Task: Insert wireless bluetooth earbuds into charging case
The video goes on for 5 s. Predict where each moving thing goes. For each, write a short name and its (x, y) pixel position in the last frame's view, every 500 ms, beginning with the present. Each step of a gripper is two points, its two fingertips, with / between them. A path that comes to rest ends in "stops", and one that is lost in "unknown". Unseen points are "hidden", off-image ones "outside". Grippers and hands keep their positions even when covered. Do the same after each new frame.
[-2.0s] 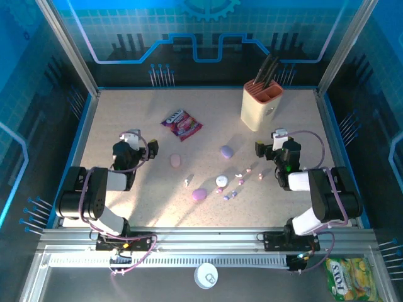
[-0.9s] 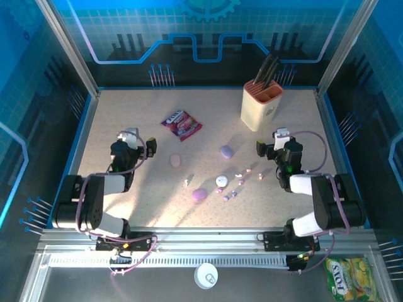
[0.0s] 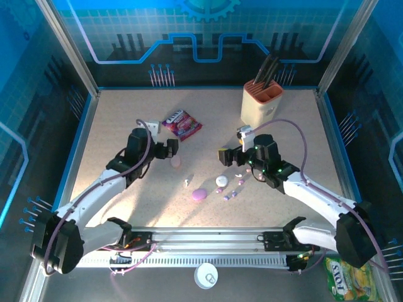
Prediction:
pink earbud charging case: (176, 160) hidden hidden hidden (198, 152) (203, 154) (206, 156) (210, 154) (220, 144) (226, 134) (227, 132)
robot's left gripper: (151, 137)/(173, 142) (158, 156)/(179, 157) (167, 162)/(182, 163) (173, 162)/(180, 163) (190, 153)/(196, 158) (207, 155)/(210, 162) (211, 159)/(213, 168) (211, 160)/(213, 169) (210, 145)/(219, 164) (220, 132)/(227, 151) (226, 125)/(231, 144)
robot's right gripper: (222, 144)/(242, 137) (212, 159)/(229, 152) (210, 161)/(227, 154) (210, 162)/(228, 156) (226, 145)/(240, 148) (217, 154)/(225, 158) (213, 157)/(217, 159) (214, 156)/(216, 157) (225, 140)/(226, 142) (233, 128)/(232, 130) (235, 126)/(233, 129)

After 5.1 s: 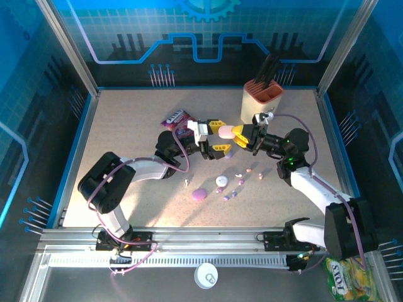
pink earbud charging case: (227, 132) (227, 133) (226, 134) (227, 136) (224, 141) (220, 146) (218, 147) (217, 147) (215, 146) (214, 145) (212, 145)
robot's left gripper: (228, 126)/(232, 144) (229, 130)/(232, 143) (230, 132)/(231, 141) (230, 135)/(231, 143) (223, 141)/(225, 149) (222, 146)/(223, 154) (221, 147)/(223, 154) (219, 146)/(221, 153) (219, 148)/(220, 155) (215, 147)/(217, 155) (214, 148)/(216, 155)
robot's right gripper: (235, 127)/(233, 130) (233, 128)/(232, 131) (233, 129)/(232, 132) (244, 126)/(244, 135) (228, 144)/(241, 135) (218, 143)/(233, 128) (218, 146)/(233, 130) (215, 143)/(231, 127) (214, 133)/(232, 118) (252, 127)/(269, 127) (259, 156)/(269, 162)

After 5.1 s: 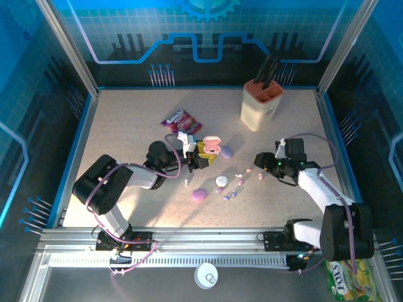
pink earbud charging case: (212, 145) (211, 145) (209, 145) (209, 144) (201, 142) (192, 139) (188, 138) stops
robot's left gripper: (214, 147)/(216, 155) (213, 147)/(215, 155) (212, 147)/(214, 154) (211, 146)/(213, 154) (206, 145)/(208, 152) (191, 140)/(195, 147) stops
robot's right gripper: (258, 158)/(266, 163) (256, 163)/(265, 169) (255, 165)/(264, 171) (251, 171)/(261, 176) (247, 175)/(259, 178) (245, 172)/(267, 170) (250, 170)/(259, 169) (252, 174)/(257, 173) (252, 174)/(256, 173) (246, 160)/(252, 161) (251, 172)/(257, 172)

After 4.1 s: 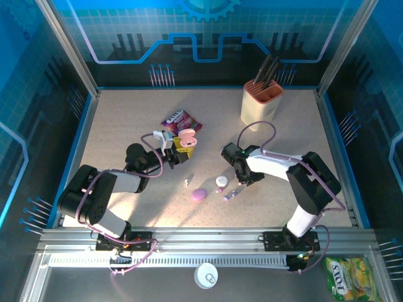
pink earbud charging case: (188, 138) (188, 138) (189, 139) (189, 139) (190, 140) (190, 140) (191, 141) (192, 143) stops
robot's left gripper: (190, 140)/(193, 147) (191, 141)/(194, 148) (191, 141)/(194, 148) (191, 141)/(194, 148) (192, 142)/(195, 149) (193, 142)/(196, 149) (194, 143)/(196, 150) (195, 146)/(197, 153) stops
robot's right gripper: (251, 173)/(255, 172) (247, 161)/(253, 162) (251, 173)/(257, 173) (250, 175)/(255, 175) (249, 175)/(253, 174) (234, 162)/(238, 162) (216, 146)/(220, 146) (199, 141)/(202, 140) (195, 142)/(198, 141) (194, 142)/(199, 141) (210, 143)/(219, 140)

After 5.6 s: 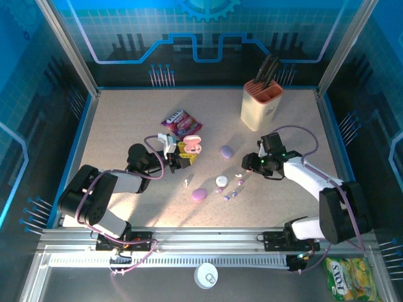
robot's right gripper: (246, 160)/(255, 164) (241, 155)/(250, 159) (242, 160)/(251, 163) (244, 166)/(253, 169) (244, 162)/(254, 161) (245, 168)/(250, 166) (245, 169)/(249, 167) (245, 169)/(249, 167) (246, 169)/(248, 168) (244, 163)/(247, 163) (235, 152)/(238, 152)

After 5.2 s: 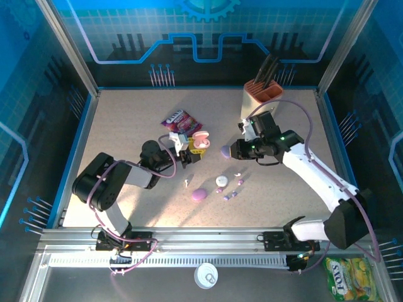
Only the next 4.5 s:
pink earbud charging case: (201, 140) (210, 142) (211, 143) (213, 144) (215, 145) (214, 145) (213, 144) (213, 142) (213, 141) (213, 139)
pink earbud: (205, 143) (214, 145) hidden hidden hidden hidden (217, 147) hidden hidden hidden
pink earbud: hidden (220, 147) (217, 147) (214, 148) (211, 148) (210, 148) (210, 148) hidden hidden hidden
robot's left gripper: (203, 141)/(206, 148) (212, 143)/(214, 151) (216, 146)/(219, 154) (217, 147)/(219, 154) (217, 147)/(219, 154) (216, 147)/(219, 154) (215, 145)/(217, 153) (213, 145)/(216, 152) (213, 144)/(216, 151) (215, 137)/(218, 145)
robot's right gripper: (233, 148)/(236, 148) (223, 141)/(225, 142) (218, 141)/(221, 141) (212, 141)/(214, 142) (212, 142)/(215, 143) (212, 142)/(217, 143) (215, 134)/(220, 133) (208, 128)/(213, 128) (214, 132)/(225, 132) (218, 133)/(224, 138)

